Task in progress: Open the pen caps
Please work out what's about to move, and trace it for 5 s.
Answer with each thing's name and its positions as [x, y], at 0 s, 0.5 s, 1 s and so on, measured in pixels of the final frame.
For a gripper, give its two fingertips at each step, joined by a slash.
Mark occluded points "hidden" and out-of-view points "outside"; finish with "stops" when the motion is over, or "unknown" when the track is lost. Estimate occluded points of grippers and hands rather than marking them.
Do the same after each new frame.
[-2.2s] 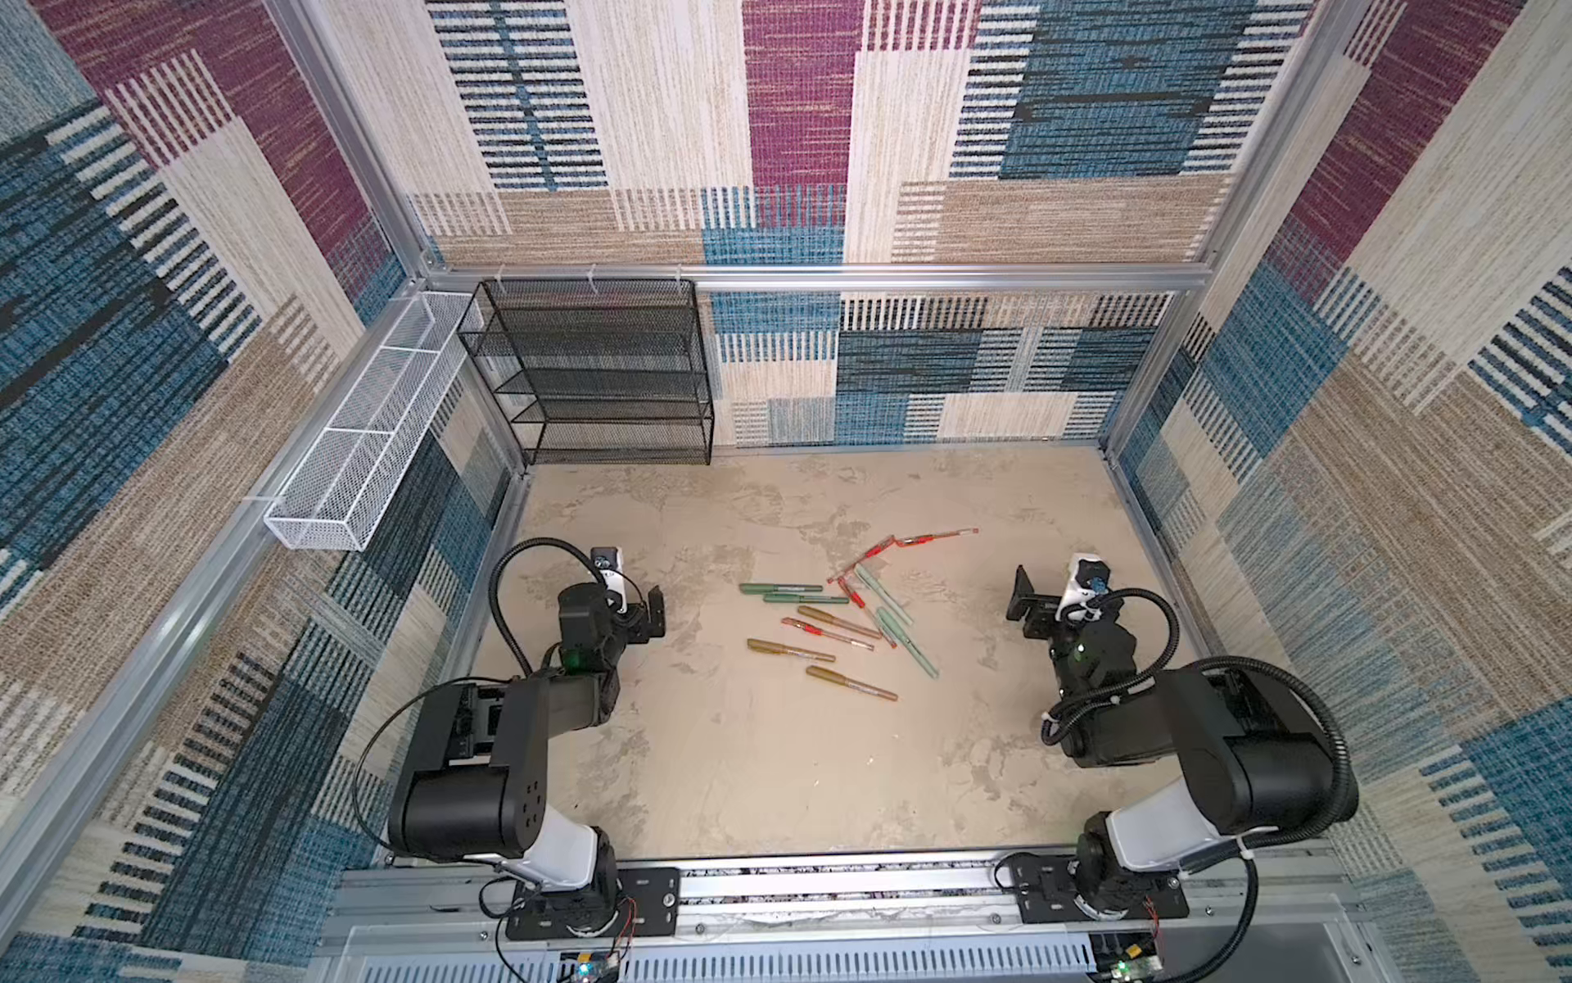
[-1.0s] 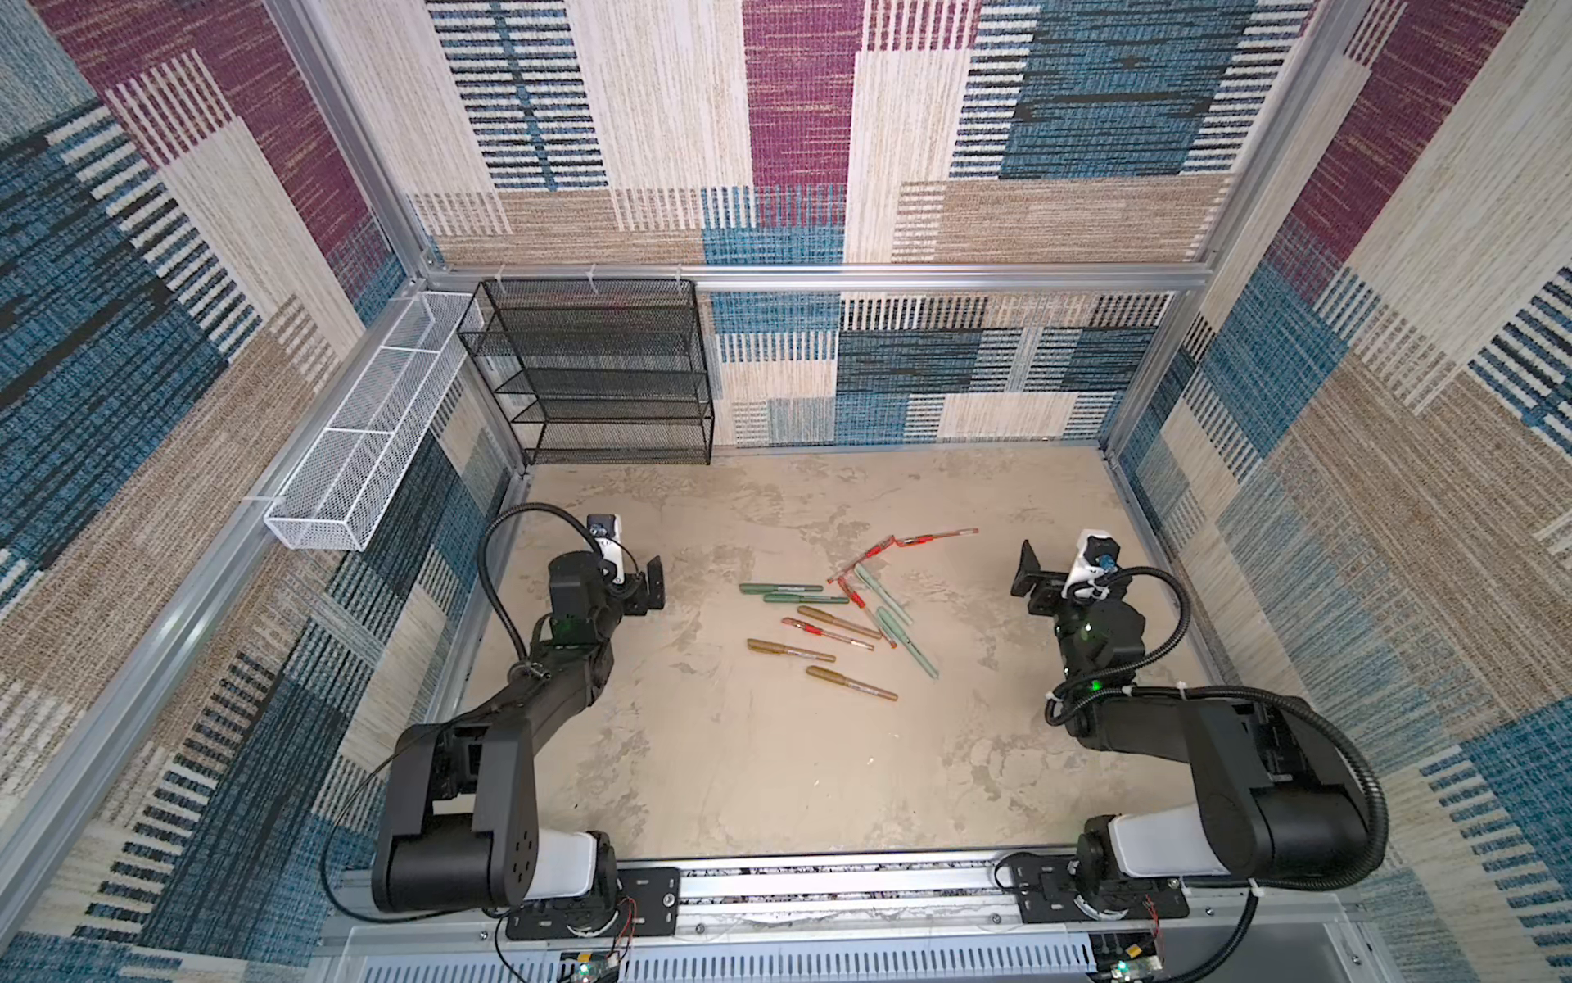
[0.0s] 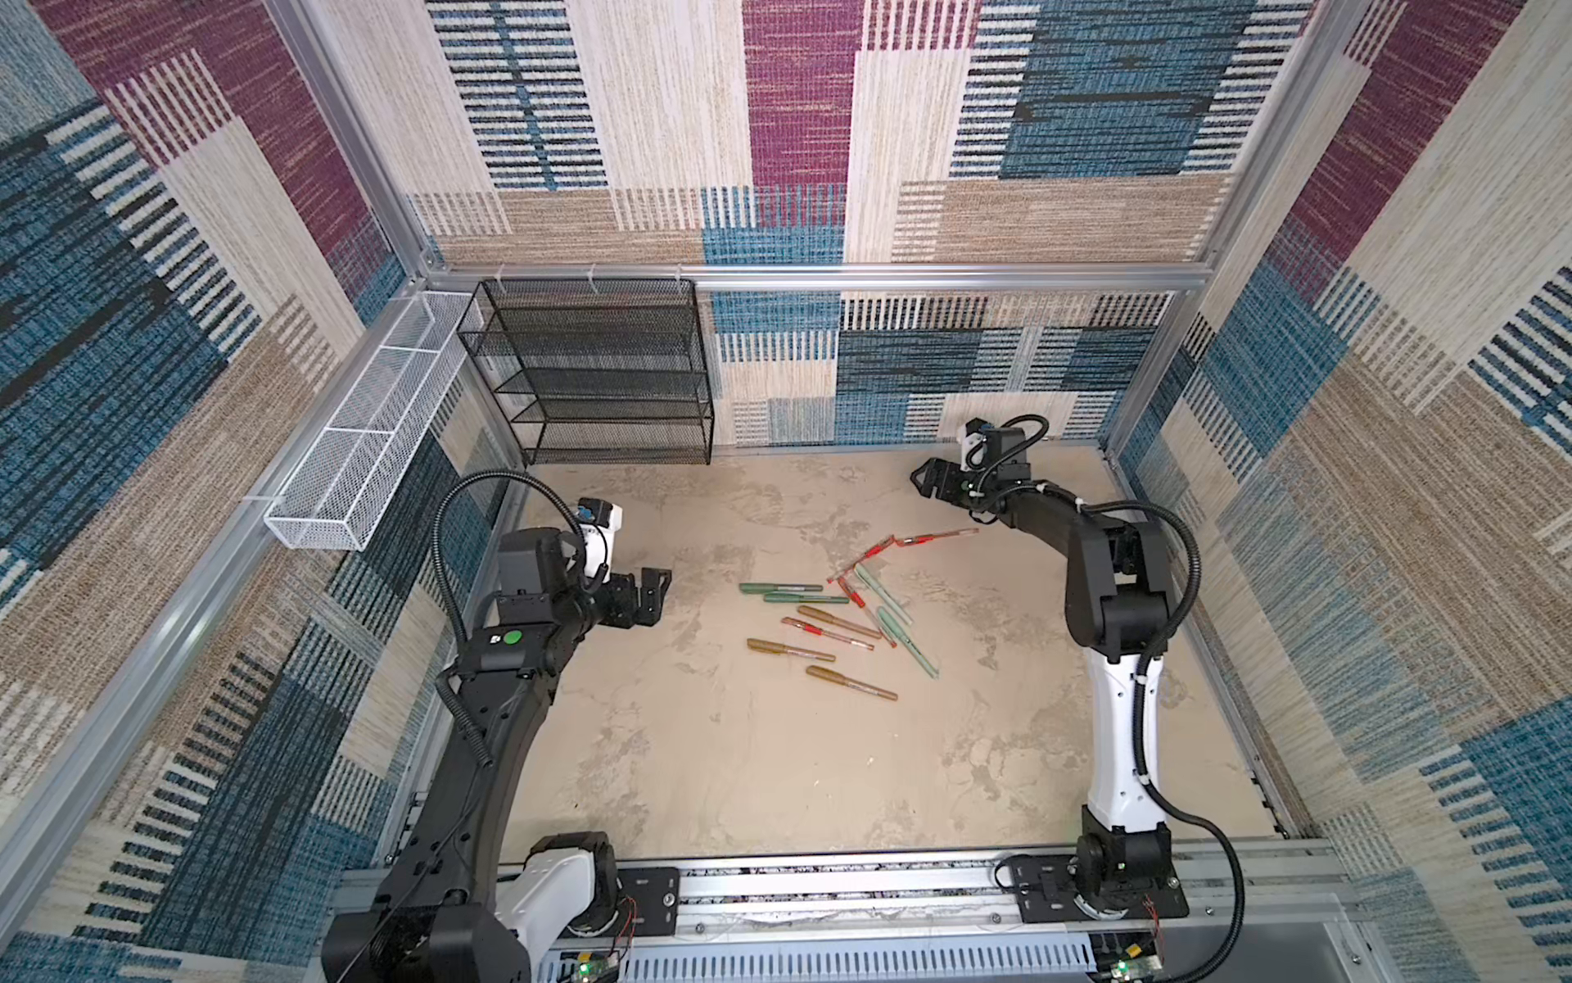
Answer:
red pen: [938, 536] [938, 536] [937, 555] [936, 560] [910, 562] [866, 564] [823, 567] [769, 579] [743, 586] stops
red pen cap: [909, 541] [909, 541] [912, 538] [914, 538] [890, 536] [850, 533] [809, 530] [756, 539] [730, 545] [725, 548] [711, 548]
robot's left gripper: [606, 566]/[668, 575] [609, 565]/[670, 574] [616, 565]/[676, 574] [615, 563]/[676, 572] [618, 564]/[678, 573] [632, 524]/[691, 536] [682, 535]/[721, 527] [726, 540]/[753, 533] [735, 536]/[739, 534] [733, 537]/[735, 536] [720, 539]/[723, 538]
robot's right gripper: [915, 475]/[950, 486] [920, 519]/[955, 529] [932, 575]/[961, 581] [941, 570]/[963, 569] [936, 568]/[947, 566] [943, 578]/[948, 578] [853, 582]/[857, 582] [763, 585]/[767, 584] [737, 594]/[740, 593] stops

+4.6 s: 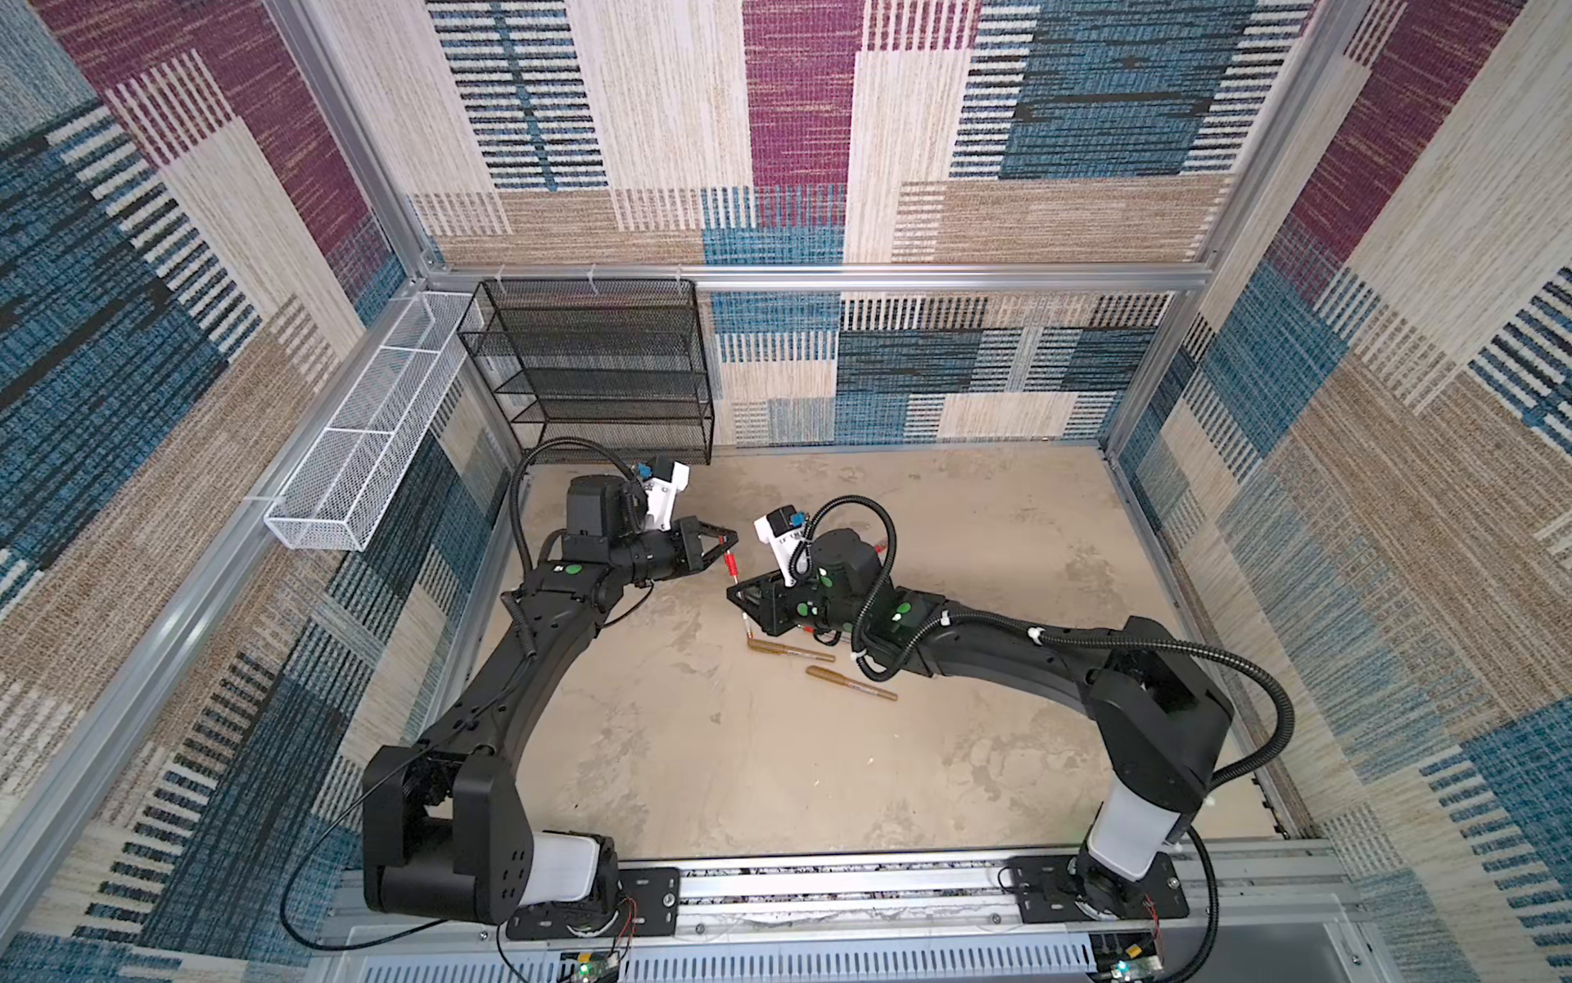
red pen: [739, 592] [734, 597] [776, 613] [831, 621] [887, 622] [903, 622] [914, 602] [946, 557] [957, 546] [955, 556] [952, 558]
red pen cap: [725, 548] [707, 548] hidden hidden hidden [639, 583] [639, 585] [639, 585] hidden hidden hidden
robot's left gripper: [733, 538]/[736, 537] [712, 541]/[715, 540] [673, 505]/[677, 504] [647, 538]/[652, 537] [642, 566]/[647, 566] [640, 580]/[650, 580] [621, 559]/[655, 560] [603, 565]/[668, 567] stops
robot's right gripper: [728, 593]/[735, 590] [729, 605]/[732, 603] [752, 641]/[756, 639] [827, 622]/[830, 621] [881, 631]/[886, 631] [892, 632]/[897, 632] [907, 606]/[912, 606] [943, 558]/[947, 558] [950, 542]/[954, 543] [952, 556]/[957, 556] [953, 541]/[968, 543]

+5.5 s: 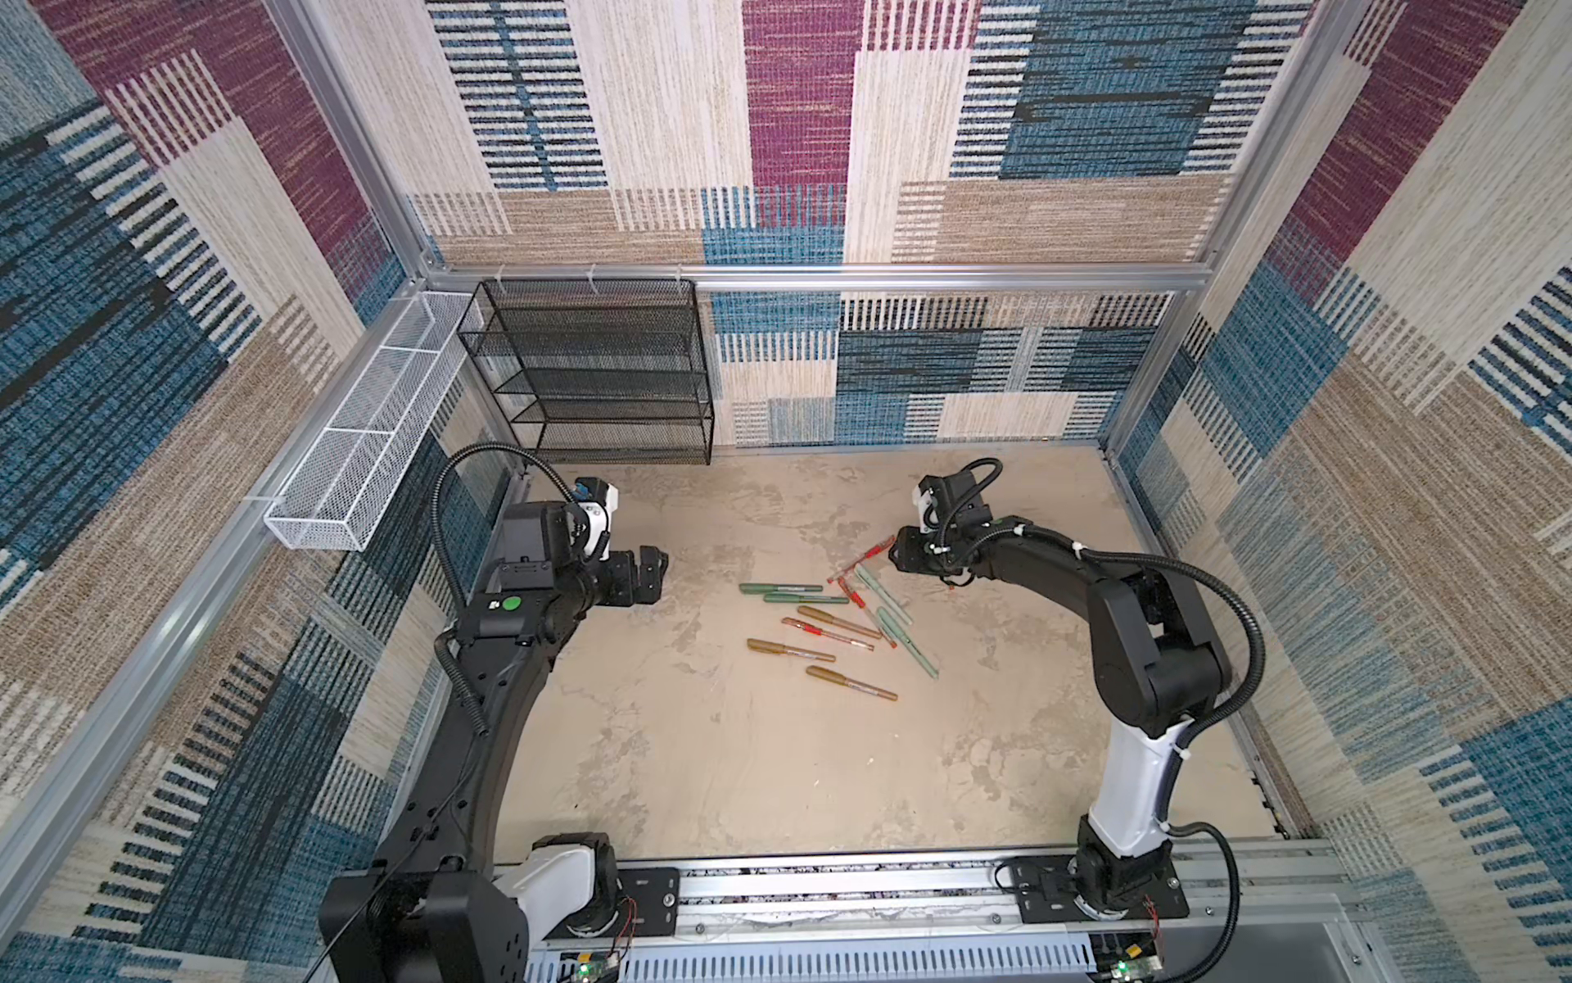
red pen: [862, 560] [855, 560] [843, 559] [838, 558] [838, 558] [832, 552] [786, 576] [738, 601] [711, 607] [703, 609] [707, 620]
red pen cap: [884, 543] hidden [828, 531] [828, 531] [828, 531] [822, 522] [772, 541] [719, 563] [689, 567] stops
robot's left gripper: [601, 557]/[665, 559] [600, 557]/[664, 559] [599, 556]/[664, 558] [600, 555]/[664, 557] [599, 556]/[663, 559] [607, 556]/[669, 558] [651, 560]/[700, 554] [677, 561]/[706, 550] [686, 554]/[697, 550] stops
robot's right gripper: [892, 553]/[913, 556] [858, 548]/[877, 551] [817, 523]/[835, 526] [832, 554]/[850, 553] [834, 555]/[844, 554] [833, 546]/[837, 546] [794, 573]/[797, 572] [724, 591]/[728, 589] [705, 601]/[708, 600] stops

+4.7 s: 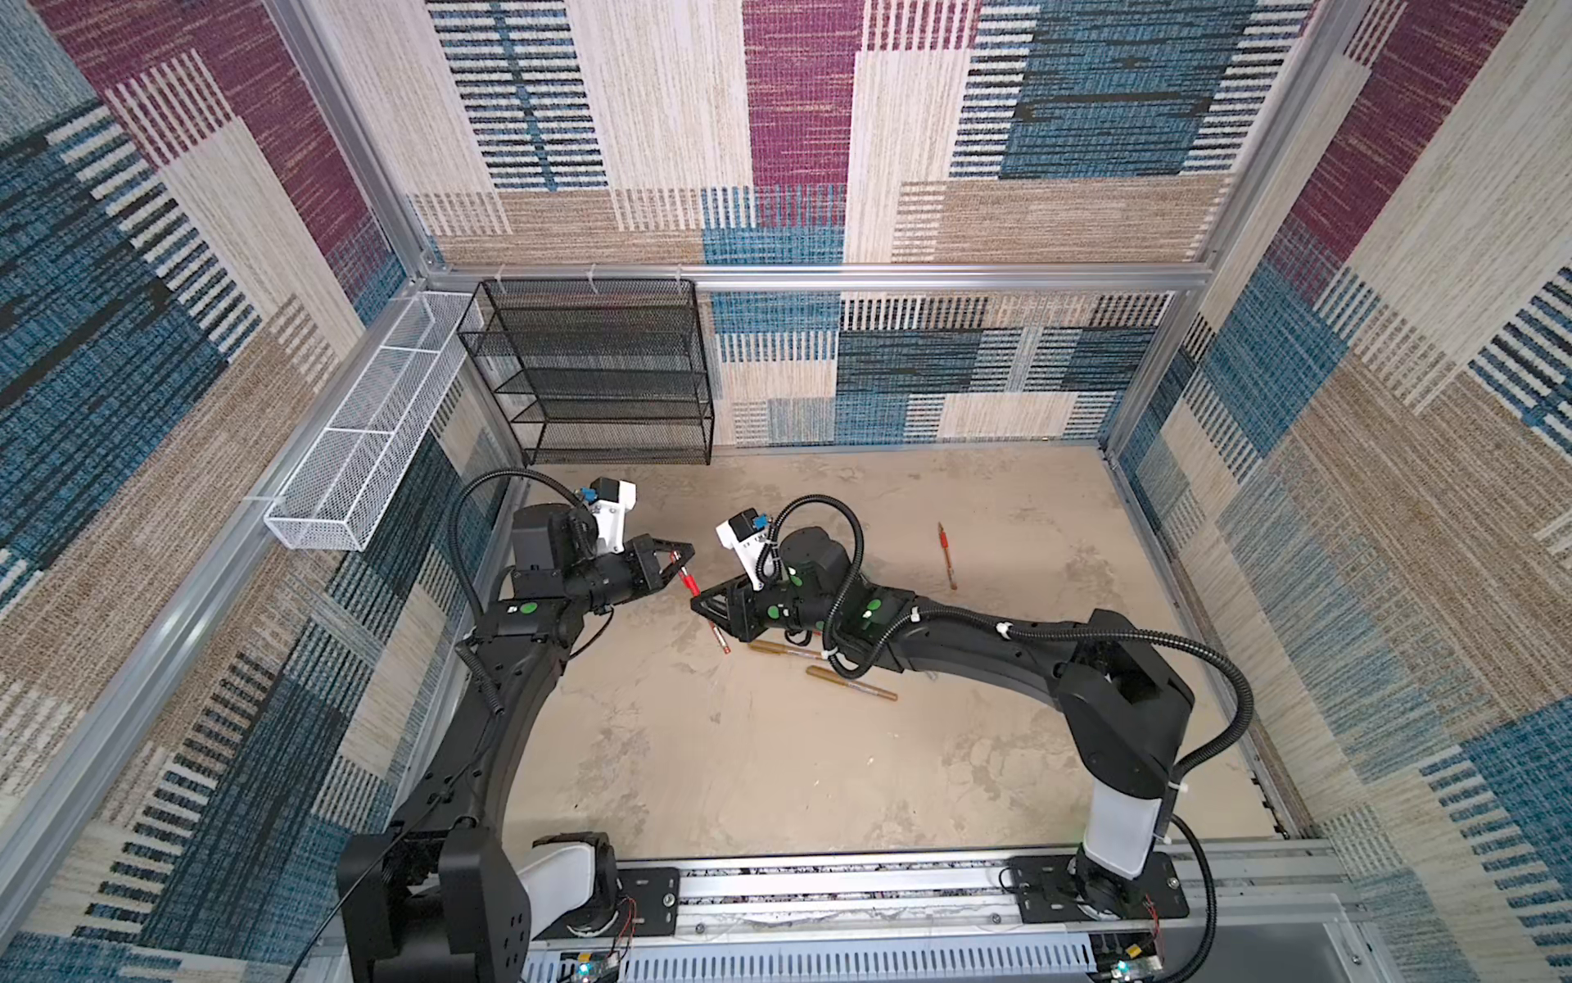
red pen: [703, 609] [710, 627] [766, 651] [852, 636] [900, 635] [914, 639] [931, 607] [960, 555] [973, 549] [968, 553] [960, 558]
red pen cap: [680, 565] [675, 568] [656, 570] [656, 578] [658, 585] [658, 590] [658, 590] hidden hidden hidden hidden
robot's left gripper: [689, 551]/[692, 549] [685, 557]/[688, 556] [660, 545]/[664, 544] [658, 556]/[663, 555] [663, 581]/[668, 581] [651, 582]/[666, 583] [640, 554]/[668, 556] [627, 569]/[680, 573] [611, 574]/[672, 572] stops
robot's right gripper: [692, 604]/[702, 598] [706, 623]/[709, 621] [757, 648]/[760, 647] [839, 633]/[843, 632] [894, 637]/[898, 636] [903, 639]/[907, 639] [921, 607]/[925, 607] [954, 553]/[958, 553] [974, 536]/[979, 536] [956, 547]/[960, 548] [957, 547]/[967, 548]

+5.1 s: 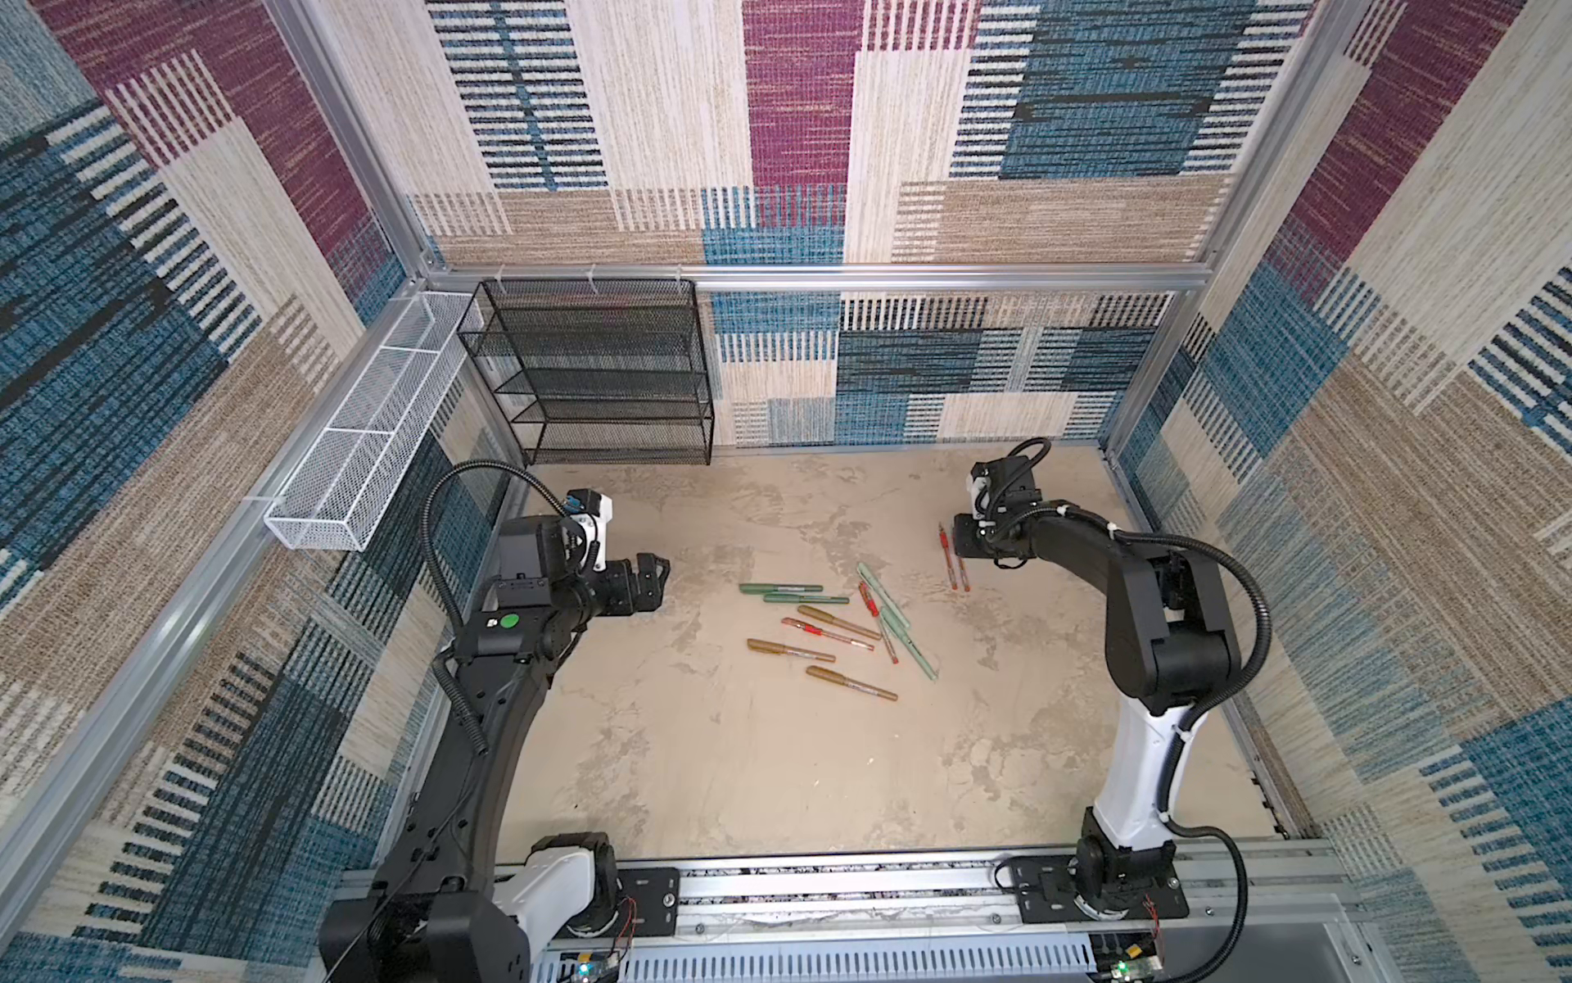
red pen: [879, 624] [879, 624] [879, 624] [879, 624] [879, 623] [871, 618] [804, 604] [743, 595] [711, 614] [715, 632] [733, 650]
red pen cap: [865, 592] [865, 592] [865, 592] [865, 592] [865, 592] [855, 587] [785, 566] [720, 551] [687, 572] [677, 578] [675, 578]
robot's left gripper: [606, 568]/[667, 565] [606, 568]/[667, 565] [608, 568]/[668, 564] [608, 566]/[668, 563] [609, 566]/[669, 563] [615, 566]/[674, 564] [668, 574]/[707, 569] [679, 571]/[707, 563] [683, 563]/[698, 559] stops
robot's right gripper: [957, 540]/[969, 540] [936, 559]/[950, 560] [890, 626]/[904, 626] [884, 641]/[896, 641] [879, 637]/[887, 636] [877, 620]/[881, 620] [834, 594]/[838, 593] [740, 607]/[744, 606] [708, 627]/[711, 625] [705, 634]/[714, 628] [689, 619]/[694, 616]

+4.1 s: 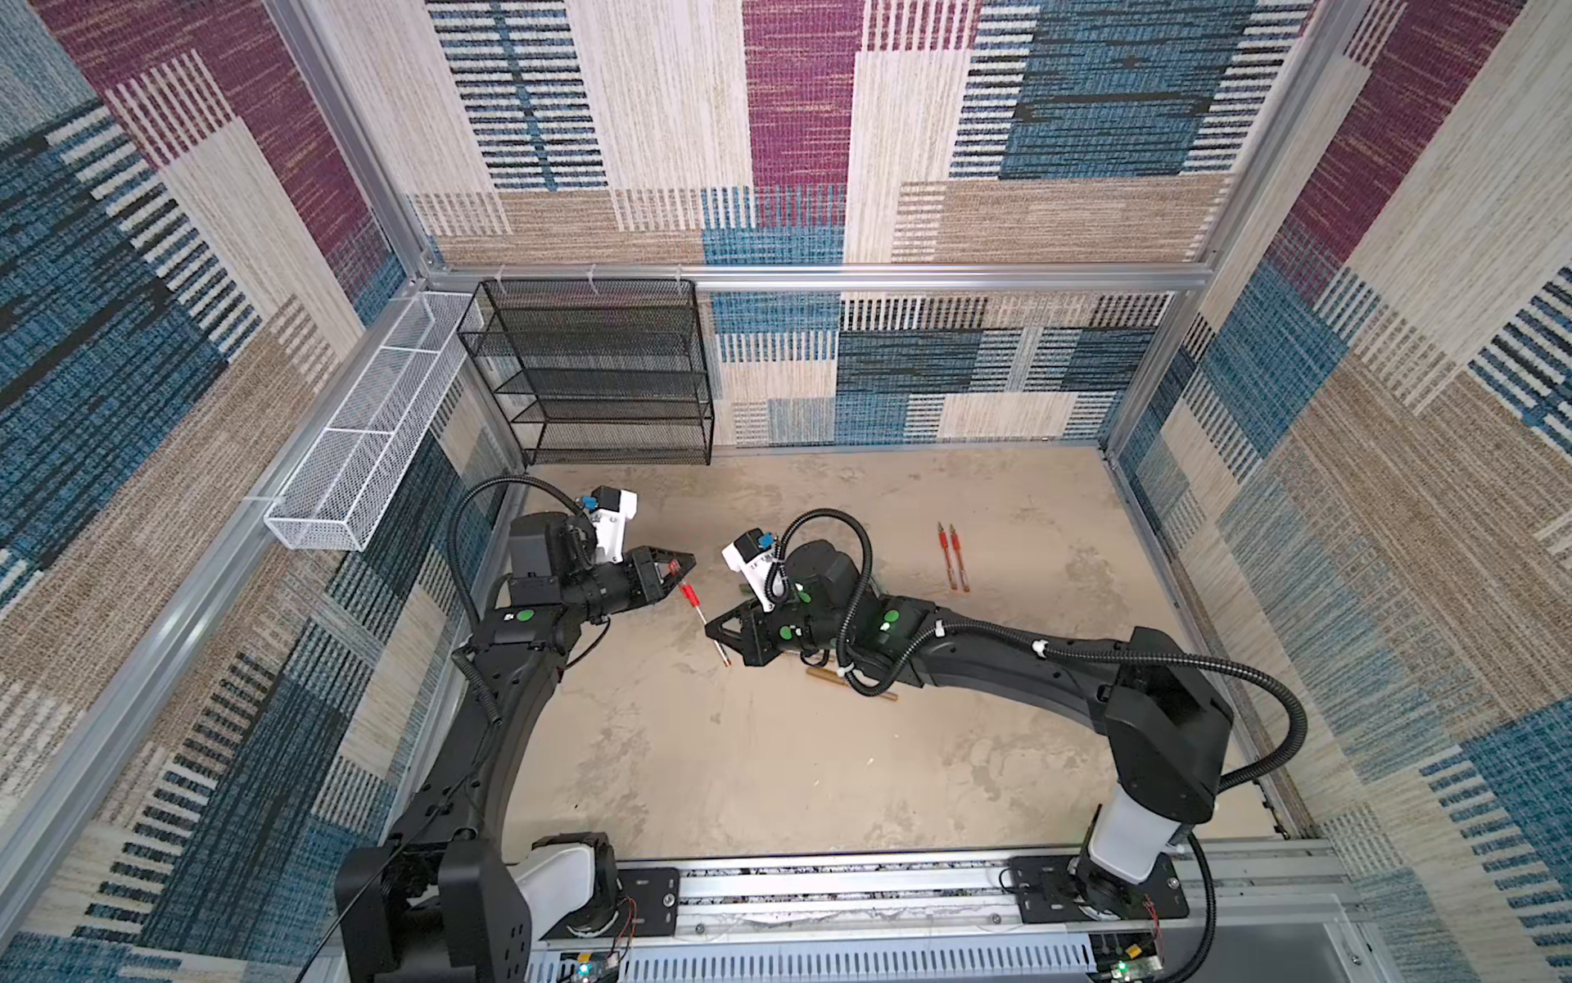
red pen: [703, 619] [720, 637] [738, 655] [755, 672] [811, 656] [874, 636] [892, 635] [894, 627] [928, 587] [976, 566] [991, 554]
robot's left gripper: [685, 562]/[694, 559] [687, 563]/[690, 562] [686, 565]/[689, 564] [679, 559]/[683, 557] [685, 563]/[689, 563] [685, 585]/[689, 585] [683, 590]/[688, 590] [677, 586]/[692, 586] [668, 558]/[699, 559] [652, 572]/[707, 575] [619, 572]/[680, 572]
robot's right gripper: [707, 631]/[710, 629] [697, 625]/[709, 619] [690, 619]/[691, 618] [742, 674]/[745, 672] [800, 645]/[804, 644] [865, 639]/[869, 638] [879, 637]/[883, 636] [885, 627]/[889, 626] [918, 587]/[922, 587] [973, 550]/[978, 550] [994, 545]/[998, 545]

